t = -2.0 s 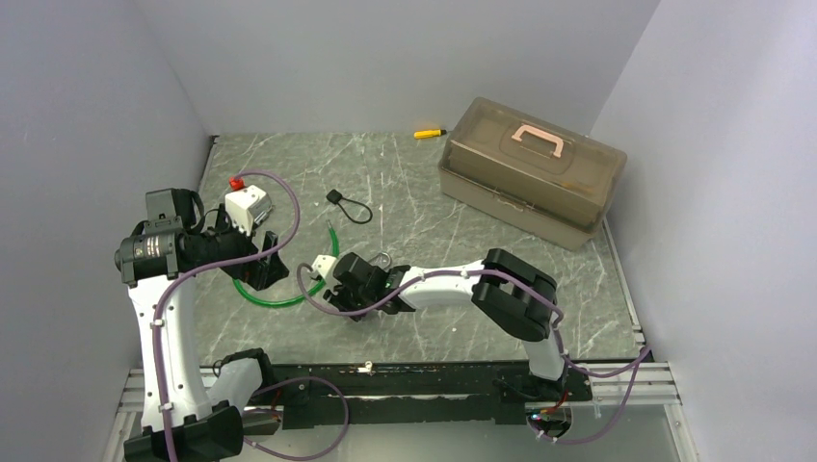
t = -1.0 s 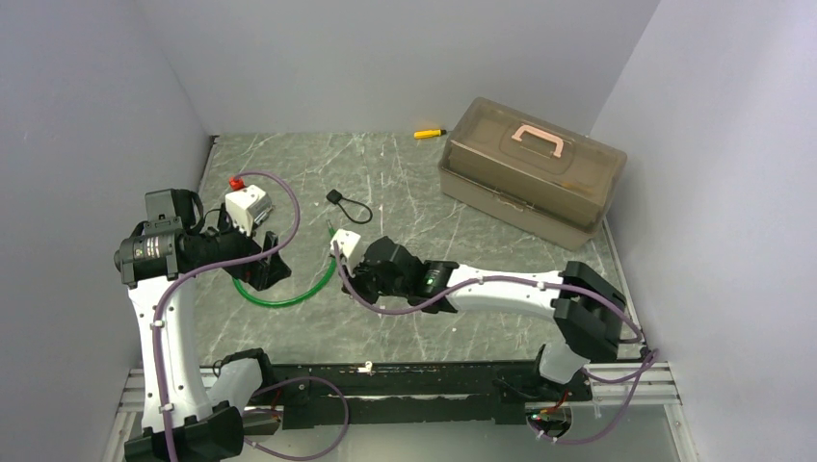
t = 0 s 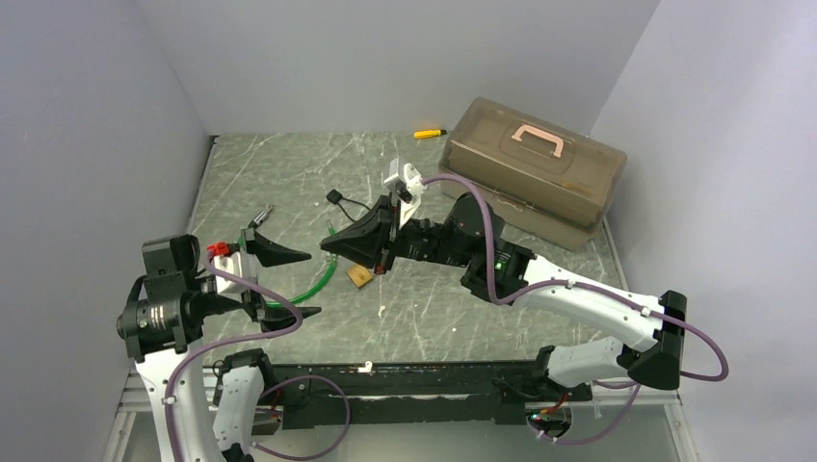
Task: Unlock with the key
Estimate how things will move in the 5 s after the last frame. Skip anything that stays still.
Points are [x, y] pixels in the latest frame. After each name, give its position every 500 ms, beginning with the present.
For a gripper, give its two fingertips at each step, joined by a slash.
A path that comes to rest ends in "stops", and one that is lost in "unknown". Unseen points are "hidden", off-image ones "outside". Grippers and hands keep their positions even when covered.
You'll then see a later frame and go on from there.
small silver keys: [327, 255] [317, 264] [308, 271] [311, 271] [314, 270] [322, 259] [333, 265] [324, 284] stops
robot's left gripper: [310, 256]/[320, 305] [321, 260]/[321, 312] [324, 279]/[322, 306] [322, 290]/[322, 290] [322, 278]/[322, 278] [325, 268]/[325, 268] [324, 272]/[324, 272] [302, 293]/[302, 293] stops
robot's right gripper: [321, 242]/[321, 242] [309, 248]/[309, 248] [295, 255]/[295, 255] [295, 256]/[295, 256] [321, 253]/[321, 253] [341, 249]/[345, 228] [405, 256]/[414, 236] [361, 276]/[366, 253] [328, 282]/[328, 262] [315, 287]/[314, 272] [315, 282]/[315, 272]

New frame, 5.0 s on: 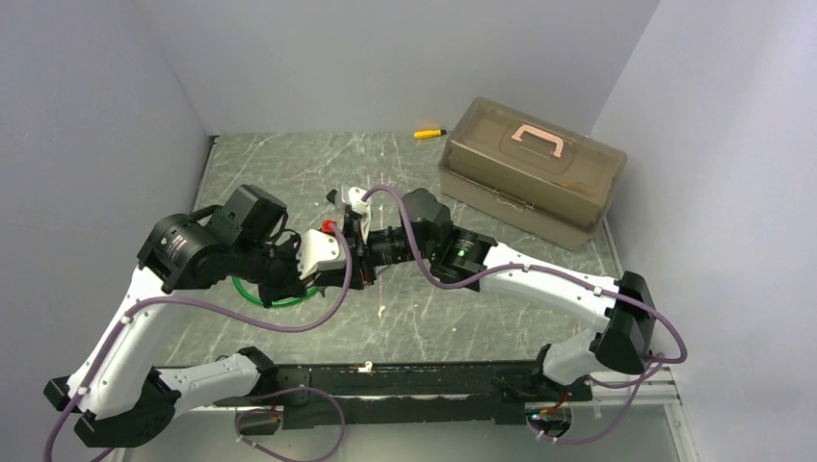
small silver keys: [322, 290] [324, 287] [324, 286] [323, 286] [322, 285] [321, 284] [331, 283] [349, 283] [389, 285] [407, 282] [424, 280]
robot's left gripper: [306, 295]/[306, 295] [305, 291]/[305, 291] [306, 288]/[306, 288] [309, 293]/[309, 293] [307, 295]/[307, 295] [306, 293]/[306, 293] [307, 292]/[307, 292] [316, 267]/[320, 293] [332, 245]/[336, 265] [346, 228]/[350, 243] [351, 252]/[352, 266]
robot's right gripper: [315, 282]/[315, 272] [313, 277]/[313, 277] [316, 274]/[316, 274] [319, 283]/[321, 263] [311, 281]/[313, 256] [315, 283]/[315, 272] [319, 280]/[319, 280] [350, 279]/[350, 279] [415, 287]/[415, 287] [428, 282]/[428, 282] [428, 275]/[429, 275]

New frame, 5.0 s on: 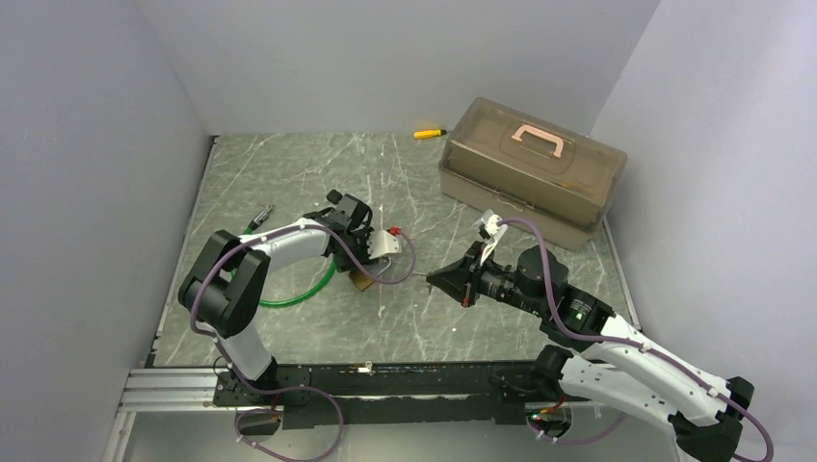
brass padlock: [369, 273] [375, 280] [374, 278] [372, 279] [370, 278] [368, 277] [355, 276] [341, 275] [327, 274] [318, 247] [309, 216]
small silver keys: [424, 280] [427, 281] [436, 276] [440, 267] [443, 264] [445, 260] [440, 252] [434, 244] [428, 236] [401, 231] [370, 227]
robot's left gripper: [351, 254]/[353, 268] [359, 278]/[361, 293] [363, 243]/[354, 277] [380, 262]/[356, 288] [385, 272]/[359, 296] [387, 272]/[366, 294] [386, 272]/[374, 288] [358, 218]/[351, 244] [331, 253]/[327, 288] [334, 248]/[331, 282] [312, 201]/[323, 229]
robot's right gripper: [429, 275]/[429, 275] [431, 274]/[431, 274] [439, 268]/[440, 268] [444, 256]/[444, 256] [448, 250]/[449, 250] [446, 249]/[447, 249] [445, 249]/[445, 249] [442, 232]/[443, 231] [432, 228]/[432, 228] [419, 227]/[420, 227] [381, 220]/[381, 220]

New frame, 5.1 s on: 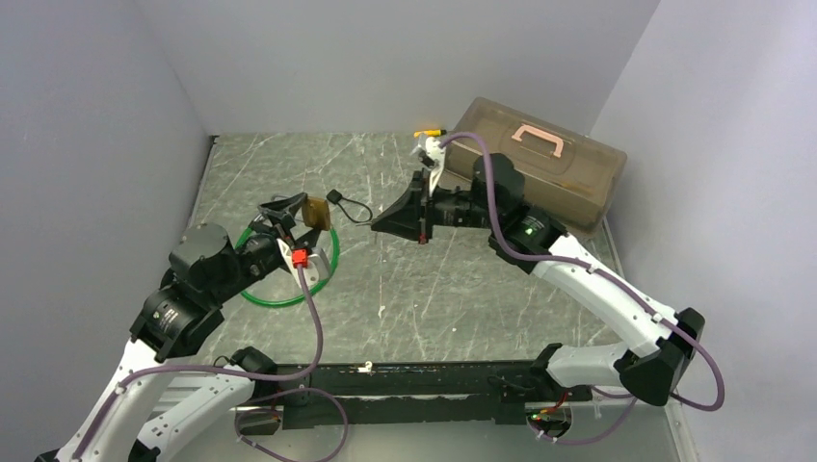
brass padlock: [308, 211] [304, 213] [301, 215] [298, 218] [297, 218] [296, 218] [295, 218] [295, 219] [292, 221] [289, 221] [286, 222]
small silver keys: [365, 226] [353, 225] [340, 223] [328, 222] [327, 222] [325, 222] [324, 222] [322, 222] [319, 226] stops
robot's left gripper: [308, 198]/[320, 225] [299, 204]/[314, 232] [299, 208]/[313, 236] [298, 207]/[312, 234] [297, 207]/[311, 234] [295, 207]/[310, 234] [295, 207]/[309, 234] [294, 207]/[309, 234] [293, 210]/[306, 237] stops
robot's right gripper: [373, 222]/[373, 222] [349, 217]/[349, 217] [340, 219]/[340, 219] [331, 220]/[332, 220] [334, 219]/[334, 219] [333, 220]/[333, 220] [332, 220]/[332, 219] [330, 219]/[330, 219] [325, 225]/[325, 224] stops

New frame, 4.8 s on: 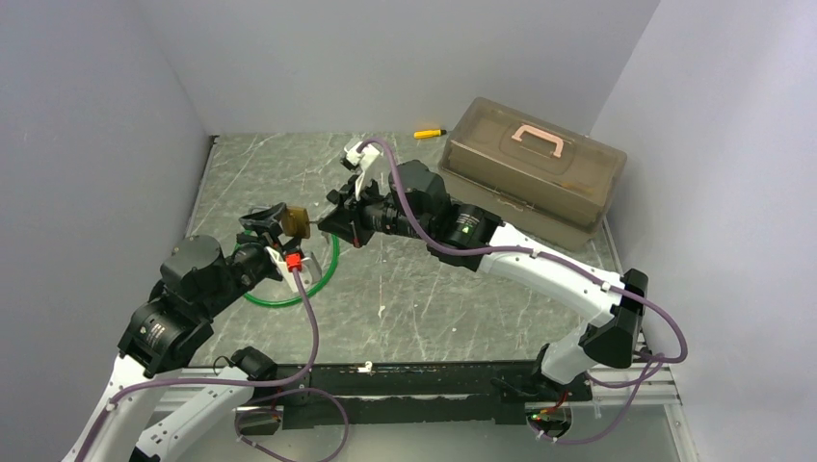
brass padlock: [287, 221] [283, 223] [280, 225] [280, 226] [281, 228] [291, 236] [301, 243] [307, 255] [315, 271] [318, 276] [319, 277]
small silver keys: [314, 225] [311, 229] [308, 232] [307, 239] [306, 246] [314, 255] [321, 263] [330, 270] [343, 281] [346, 285] [347, 288]
robot's left gripper: [288, 208]/[301, 234] [287, 208]/[300, 235] [283, 213]/[295, 239] [288, 212]/[298, 238] [287, 221]/[295, 246] [306, 234]/[312, 260] [306, 233]/[313, 260] [305, 230]/[311, 257] [314, 238]/[323, 292] [326, 257]/[329, 303] [325, 277]/[326, 299]
robot's right gripper: [320, 224]/[320, 224] [317, 226]/[317, 226] [310, 232]/[310, 232] [307, 233]/[307, 233] [304, 242]/[304, 241] [306, 255]/[320, 237] [312, 247]/[326, 229] [311, 243]/[312, 242] [327, 271]/[327, 269] [329, 286]/[329, 282] [322, 283]/[323, 279]

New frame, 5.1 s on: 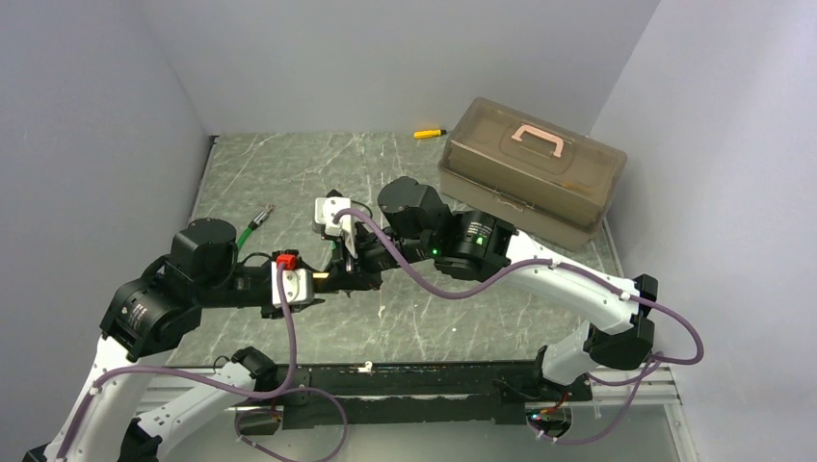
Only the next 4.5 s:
brass padlock: [319, 277] [304, 301] [290, 326] [291, 328] [292, 327] [292, 328] [309, 316] [331, 300] [346, 289] [357, 281]
small silver keys: [347, 288] [313, 319] [279, 350] [278, 352] [279, 352] [280, 352] [293, 337] [312, 316] [327, 306] [338, 299]
robot's left gripper: [325, 278]/[326, 300] [321, 272]/[324, 293] [330, 261]/[330, 261] [302, 257]/[304, 268] [274, 272]/[275, 282] [225, 243]/[242, 269] [205, 237]/[231, 264] [212, 236]/[238, 265] stops
robot's right gripper: [322, 284]/[322, 280] [339, 283]/[339, 261] [346, 309]/[348, 278] [355, 296]/[366, 268] [351, 291]/[365, 271] [308, 316]/[323, 298] [301, 319]/[316, 301] [345, 287]/[356, 274] [370, 263]/[384, 248] [356, 278]/[377, 268]

